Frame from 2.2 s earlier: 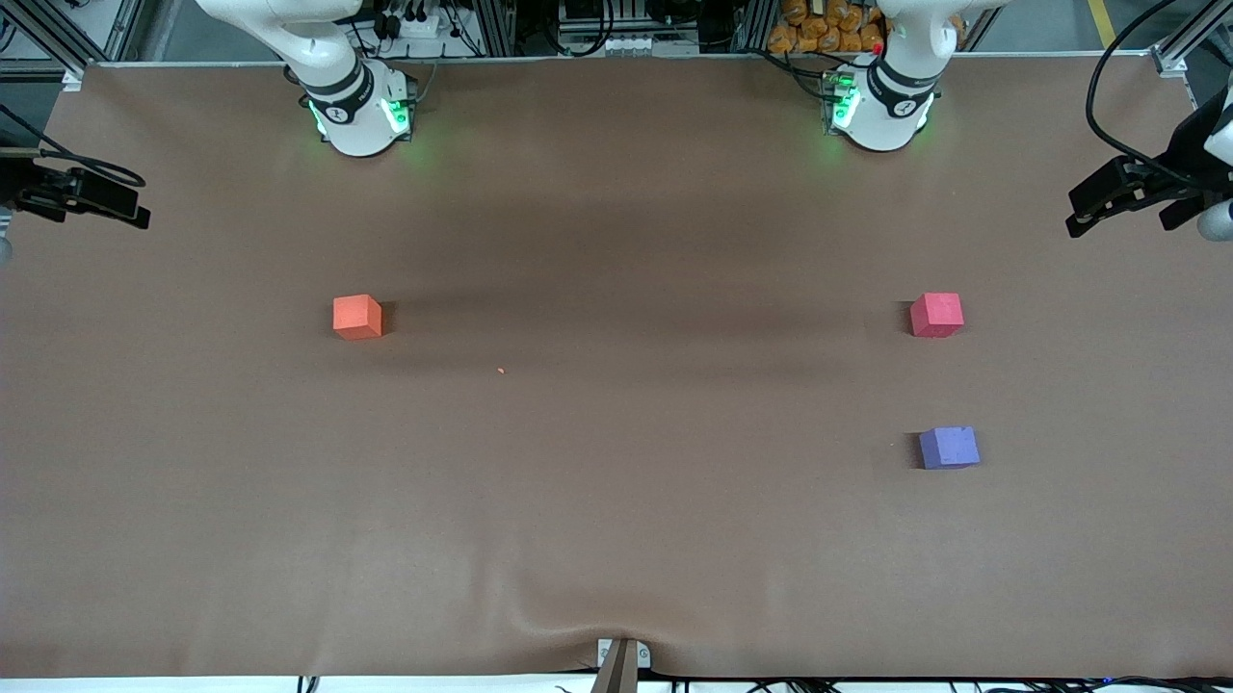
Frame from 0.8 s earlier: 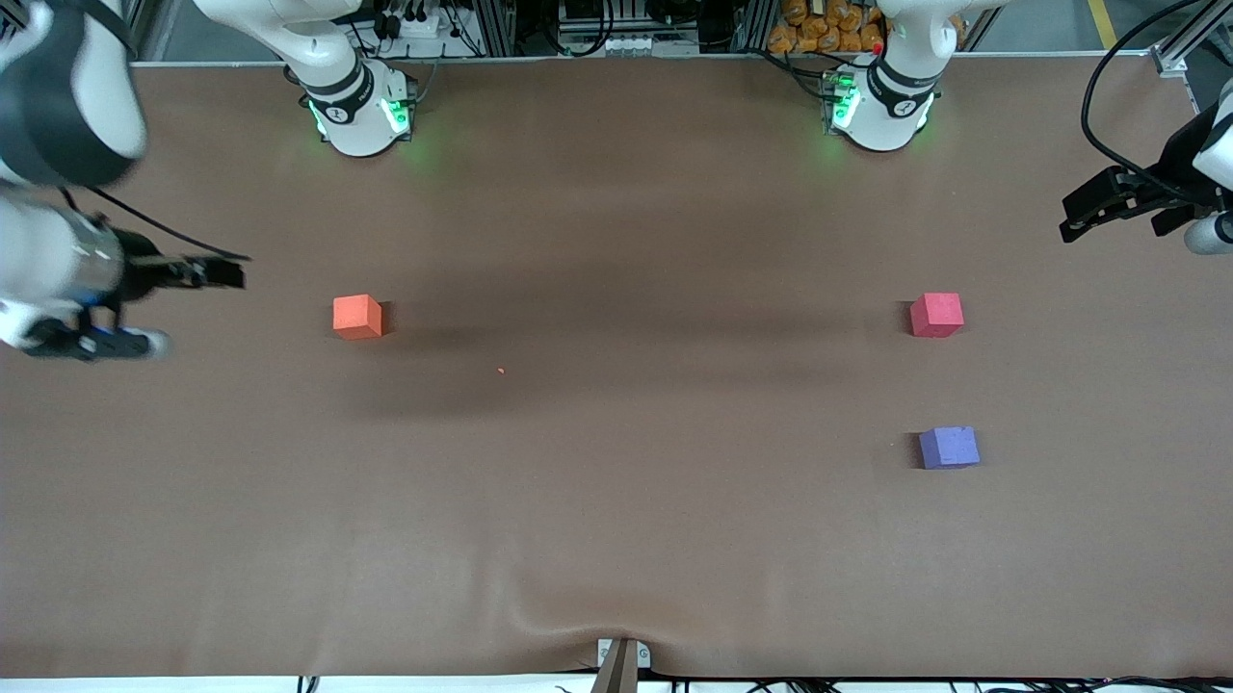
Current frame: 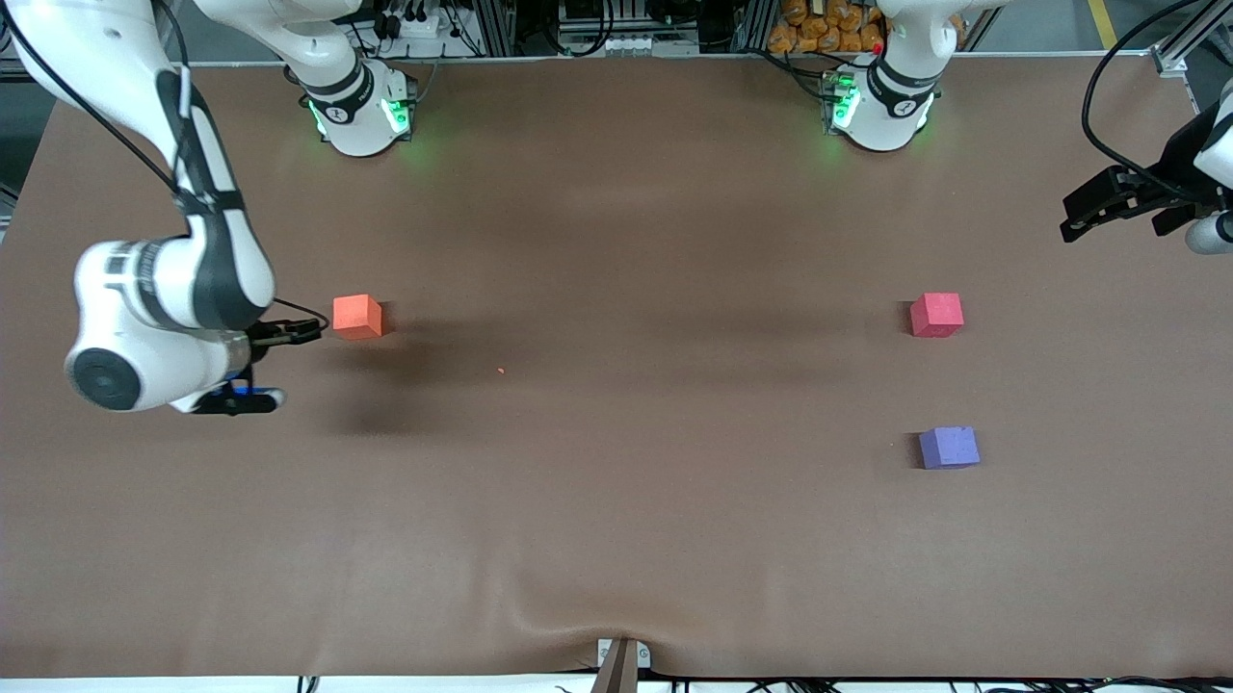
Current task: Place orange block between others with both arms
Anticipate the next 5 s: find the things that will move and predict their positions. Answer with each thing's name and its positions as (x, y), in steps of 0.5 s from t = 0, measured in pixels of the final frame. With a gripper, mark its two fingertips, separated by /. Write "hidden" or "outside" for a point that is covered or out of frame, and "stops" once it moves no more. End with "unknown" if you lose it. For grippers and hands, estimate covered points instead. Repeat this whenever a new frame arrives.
orange block: (356, 318) (356, 318) (356, 318) (356, 318) (346, 326) (350, 337) (459, 365) (570, 377) (627, 372) (640, 375) (642, 379)
robot's right gripper: (257, 325)/(312, 323) (315, 313)/(363, 309) (333, 315)/(380, 312) (341, 315)/(381, 313) (332, 318)/(364, 316) (326, 336)/(361, 331) (448, 370)/(481, 367) (555, 378)/(587, 375) (617, 368)/(647, 362) (624, 369)/(654, 368) (618, 368)/(661, 367)

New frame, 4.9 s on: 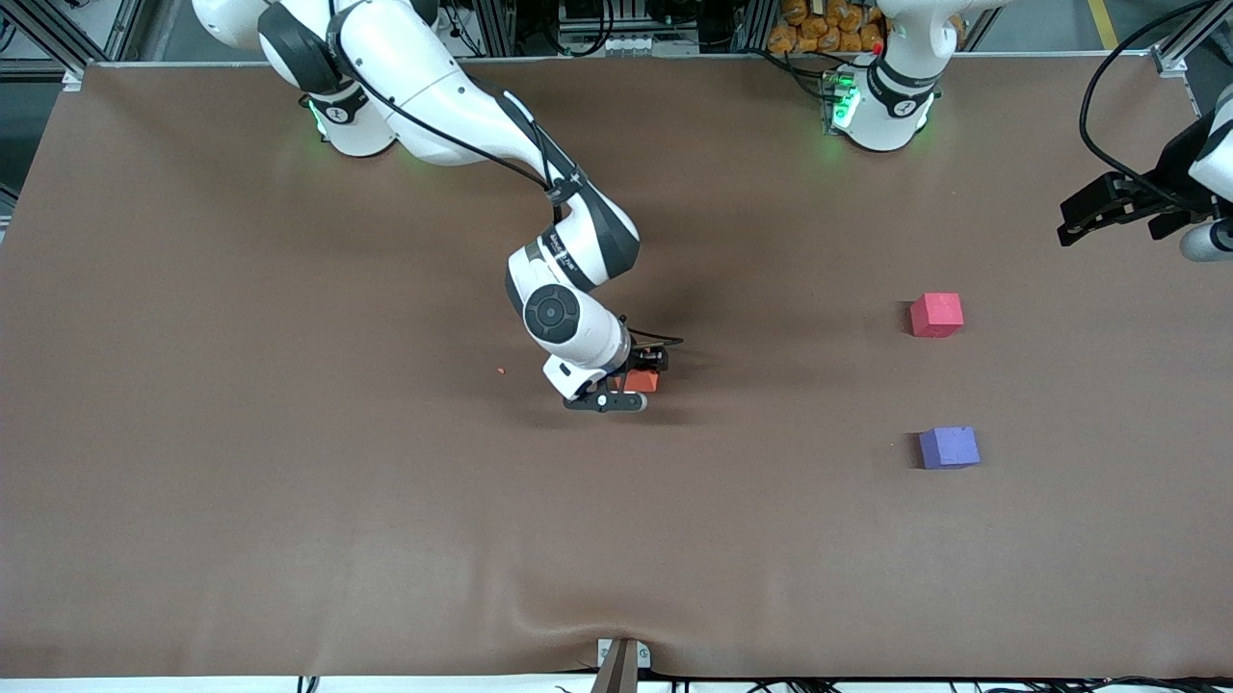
robot's left gripper: (1065, 239)/(1148, 232) (1065, 240)/(1149, 233) (1063, 241)/(1147, 234) (1064, 240)/(1148, 236) (1064, 241)/(1148, 236) (1064, 241)/(1148, 236) (1060, 245)/(1143, 240) (1030, 266)/(1110, 265) (886, 321)/(956, 321) (731, 353)/(795, 348) (628, 364)/(684, 360)
robot's right gripper: (621, 368)/(656, 368) (611, 369)/(661, 368) (524, 386)/(582, 386) (332, 414)/(396, 406) (146, 330)/(219, 327) (74, 270)/(149, 270) (82, 263)/(158, 263) (58, 249)/(134, 250) (54, 234)/(129, 237) (30, 217)/(108, 223) (25, 215)/(104, 220)

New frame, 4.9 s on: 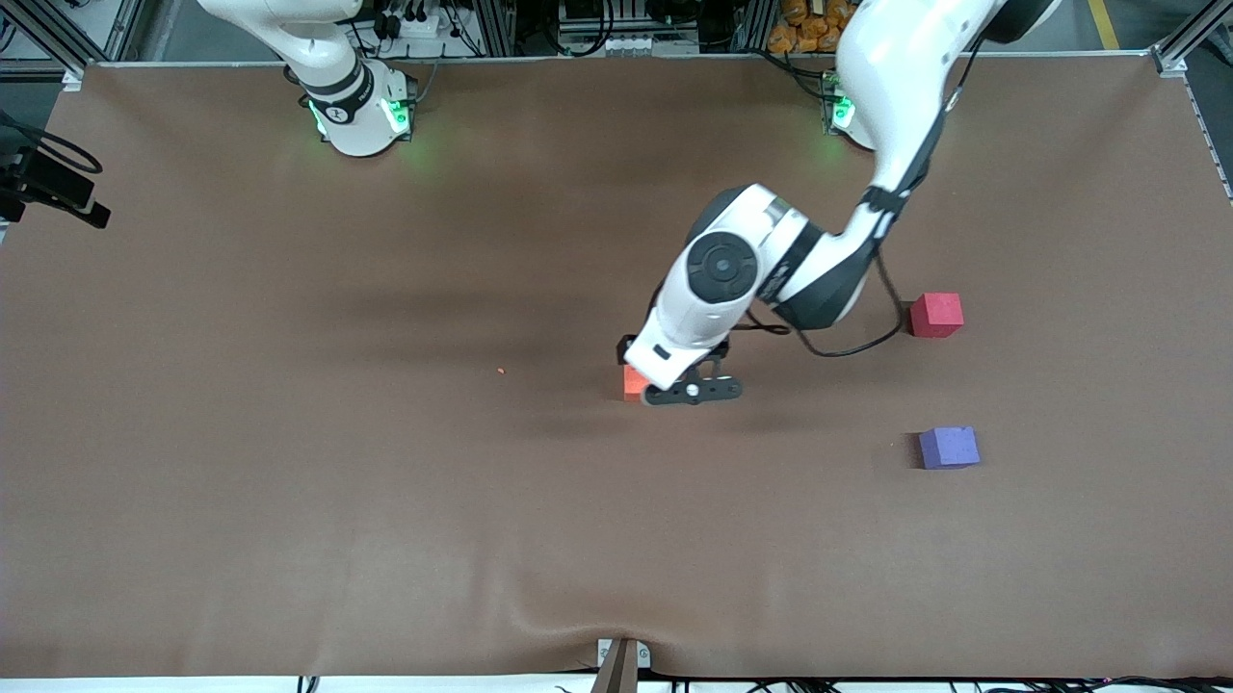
orange block: (642, 379) (642, 379) (643, 379) (645, 379) (645, 379) (688, 382) (786, 388) (884, 393) (918, 392) (933, 389) (949, 386)
robot's left gripper: (635, 363)/(692, 358) (607, 369)/(659, 367) (612, 375)/(664, 376) (616, 375)/(667, 380) (625, 376)/(664, 379) (636, 384)/(668, 386) (732, 399)/(768, 395) (863, 400)/(901, 394) (958, 392)/(994, 387) (950, 391)/(983, 387) (938, 386)/(970, 384)

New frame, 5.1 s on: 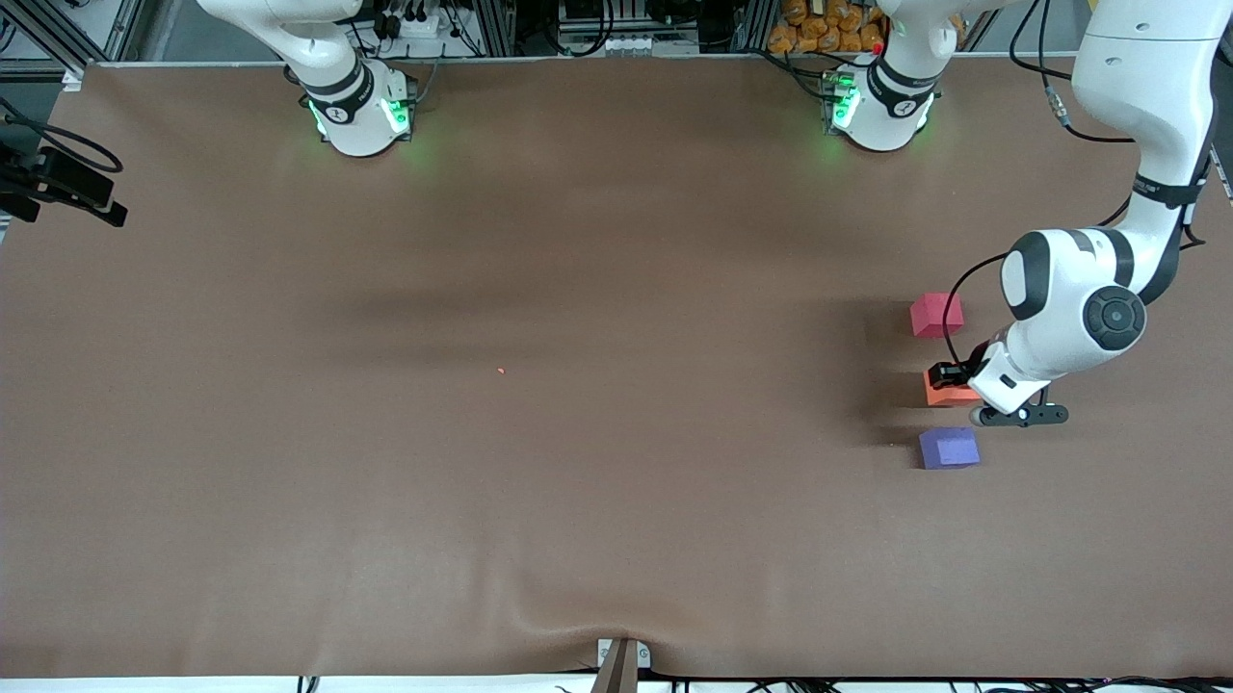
robot's left gripper: (936, 385)/(968, 384) (933, 381)/(964, 383) (929, 380)/(960, 382) (925, 379)/(957, 381) (922, 383)/(972, 385) (960, 381)/(1017, 382) (999, 377)/(1062, 376) (1014, 338)/(1085, 334) (1038, 303)/(1116, 300) (1063, 257)/(1150, 254) (1057, 232)/(1143, 232)

